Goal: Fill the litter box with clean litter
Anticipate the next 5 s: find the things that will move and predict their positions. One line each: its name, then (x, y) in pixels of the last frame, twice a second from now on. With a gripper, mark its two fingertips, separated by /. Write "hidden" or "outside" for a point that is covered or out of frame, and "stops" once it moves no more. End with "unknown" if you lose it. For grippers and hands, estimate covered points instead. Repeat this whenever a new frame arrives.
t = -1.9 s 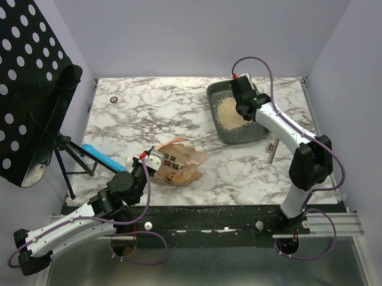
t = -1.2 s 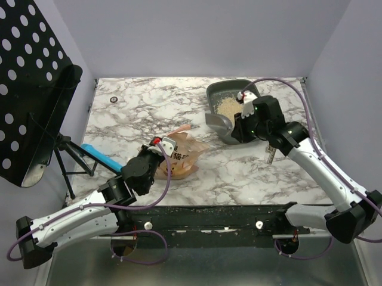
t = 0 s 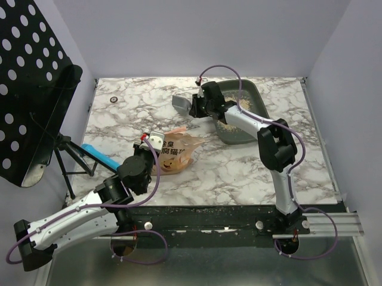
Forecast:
orange cat litter bag: (176, 153) (176, 153) (182, 155) (193, 157) (192, 161) (187, 163) (186, 164) (185, 164) (184, 165) stops
robot's left gripper: (151, 135)/(151, 135) (151, 136)/(151, 136) (161, 136)/(161, 136) (182, 137)/(182, 137) (175, 143)/(175, 143) (167, 148)/(167, 148) (166, 148)/(166, 148) (167, 148)/(167, 148) (166, 148)/(166, 148) (164, 150)/(164, 150) (164, 150)/(164, 150)
robot's right gripper: (191, 114)/(194, 113) (190, 121)/(197, 119) (196, 112)/(208, 109) (230, 132)/(248, 127) (225, 161)/(235, 148) (213, 162)/(220, 147) (207, 168)/(210, 153) (206, 167)/(206, 154) (204, 167)/(205, 160) (205, 166)/(205, 161) (204, 163)/(204, 160)

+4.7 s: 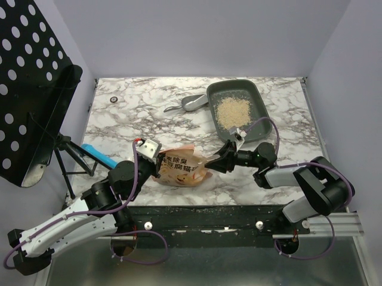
orange cat litter bag: (182, 167) (183, 167) (190, 167) (211, 175) (215, 176) (215, 177) (215, 177) (210, 172) (202, 162) (199, 167) (197, 171)
robot's left gripper: (164, 150)/(164, 150) (164, 151)/(164, 151) (156, 146)/(173, 156) (173, 156)/(188, 166) (188, 152)/(198, 168) (203, 149)/(209, 167) (209, 155)/(211, 166) (206, 160)/(206, 160) (186, 142)/(186, 142) (184, 156)/(184, 156) (185, 179)/(185, 179)
robot's right gripper: (205, 165)/(205, 161) (204, 161)/(204, 161) (214, 159)/(214, 159) (231, 168)/(231, 168) (230, 168)/(230, 168) (230, 169)/(230, 169) (230, 170)/(230, 170) (230, 167)/(230, 167) (226, 147)/(226, 147) (225, 161)/(225, 161) (223, 176)/(223, 176)

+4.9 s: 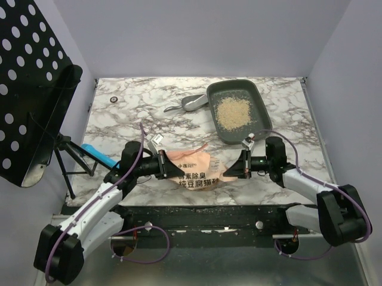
orange cat litter bag: (197, 170) (196, 172) (197, 171) (193, 170) (191, 169) (191, 168) (194, 168) (199, 168) (204, 170) stops
robot's left gripper: (185, 172)/(185, 172) (183, 175)/(183, 175) (181, 174)/(181, 174) (180, 172)/(180, 172) (179, 170)/(179, 170) (179, 170)/(179, 170) (179, 169)/(179, 169) (169, 138)/(174, 142) (200, 159)/(204, 171) (209, 159)/(214, 174) (207, 163)/(210, 173)
robot's right gripper: (224, 174)/(224, 174) (223, 170)/(223, 170) (221, 154)/(227, 151) (207, 180)/(208, 167) (204, 180)/(202, 166) (201, 179)/(200, 167) (204, 173)/(204, 173) (213, 170)/(213, 170) (217, 171)/(217, 171) stops

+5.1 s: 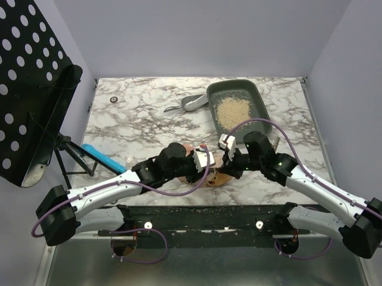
orange cat litter bag: (206, 167) (208, 161) (205, 159) (196, 160) (196, 160) (197, 161) (199, 164) (203, 167) (205, 169) (200, 169) (195, 170)
robot's left gripper: (206, 163)/(209, 172) (206, 166)/(206, 166) (194, 159)/(194, 159) (184, 158)/(184, 158) (184, 160)/(184, 160) (185, 162)/(185, 162) (188, 157)/(195, 175) (194, 155)/(199, 173) (195, 170)/(195, 170) (185, 161)/(185, 161) (183, 165)/(183, 165)
robot's right gripper: (220, 169)/(220, 169) (225, 164)/(225, 164) (222, 159)/(222, 159) (216, 160)/(219, 149) (205, 167)/(204, 155) (205, 168)/(205, 166) (209, 170)/(209, 170) (211, 171)/(211, 171) (216, 168)/(216, 168) (210, 162)/(210, 162) (212, 166)/(214, 159)

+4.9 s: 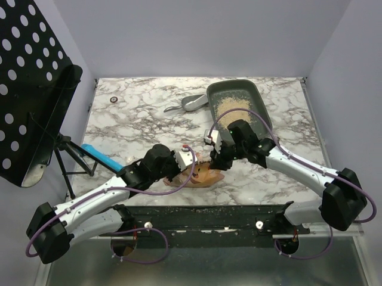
orange cat litter bag: (195, 170) (194, 170) (194, 170) (195, 169) (201, 164) (203, 165) (204, 167) (200, 165) stops
robot's right gripper: (210, 167)/(211, 162) (221, 159)/(225, 148) (218, 162)/(220, 151) (212, 164)/(213, 157) (218, 159)/(218, 159) (221, 166)/(221, 165) (249, 133)/(261, 128) (267, 146)/(279, 146) (266, 150)/(276, 150) (266, 147)/(275, 147) (269, 148)/(273, 148)

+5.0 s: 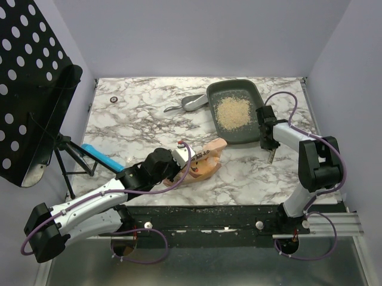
beige bag clip: (273, 150) (274, 148) (270, 138) (253, 130) (229, 134) (222, 144) (220, 151) (219, 151) (215, 153) (211, 154) (211, 154)
robot's left gripper: (181, 163)/(181, 163) (181, 163)/(181, 163) (181, 156)/(186, 163) (189, 142)/(195, 151) (207, 139)/(212, 147) (214, 141)/(216, 151) (214, 138)/(215, 147) (219, 143)/(219, 143) (214, 144)/(214, 144) (211, 146)/(211, 146) (210, 147)/(210, 147)
robot's right gripper: (269, 148)/(273, 148) (272, 146)/(274, 146) (279, 138)/(279, 138) (257, 124)/(257, 124) (234, 135)/(234, 135) (233, 145)/(233, 145) (230, 150)/(230, 150) (228, 149)/(228, 149) (229, 152)/(229, 141) (228, 154)/(228, 138) (219, 157)/(216, 142)

